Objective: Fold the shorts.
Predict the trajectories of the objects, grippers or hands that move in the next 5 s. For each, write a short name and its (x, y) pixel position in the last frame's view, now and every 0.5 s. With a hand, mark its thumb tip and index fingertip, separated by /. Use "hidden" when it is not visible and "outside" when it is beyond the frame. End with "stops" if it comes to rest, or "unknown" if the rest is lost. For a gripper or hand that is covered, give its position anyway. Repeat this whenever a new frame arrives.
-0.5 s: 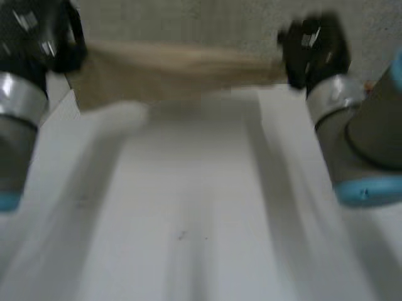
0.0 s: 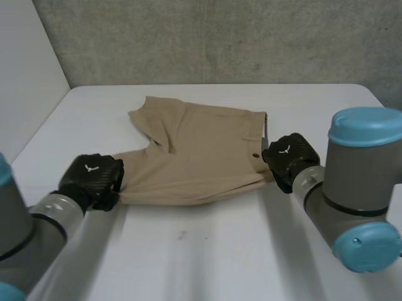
tan shorts: (193, 156) (191, 175) (188, 194) (186, 197) (184, 193) (181, 191) (179, 191) (195, 205) (200, 197) (201, 182) (201, 182)
left robot hand: (117, 198)/(121, 187) (119, 195)/(122, 187) (120, 192)/(122, 186) (122, 188)/(123, 182) (116, 177)/(117, 171) (114, 174)/(113, 169) (85, 177)/(86, 169) (111, 165)/(112, 158) (132, 144)/(143, 117) (148, 122)/(170, 69) (145, 164)/(164, 106)
right robot hand: (278, 181)/(269, 168) (287, 214)/(272, 186) (297, 247)/(275, 203) (284, 255)/(270, 233) (273, 252)/(262, 236) (265, 244)/(254, 230) (305, 192)/(295, 179) (310, 192)/(299, 175) (310, 171)/(299, 137) (312, 141)/(300, 88) (294, 180)/(282, 138)

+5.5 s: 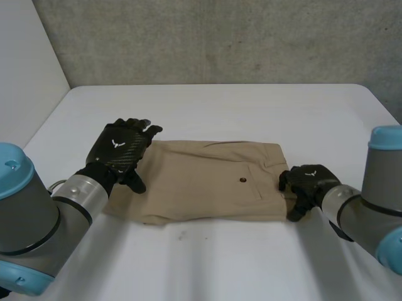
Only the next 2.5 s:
tan shorts: (202, 182) (203, 183) (248, 196) (214, 202) (199, 209) (199, 209)
left robot hand: (143, 189)/(160, 129) (143, 190)/(161, 128) (136, 179)/(154, 113) (126, 184)/(143, 118) (130, 177)/(146, 109) (150, 162)/(163, 88)
right robot hand: (291, 218)/(282, 189) (295, 212)/(288, 198) (367, 194)/(360, 179) (232, 242)/(200, 211) (200, 214)/(159, 155) (232, 159)/(201, 89)

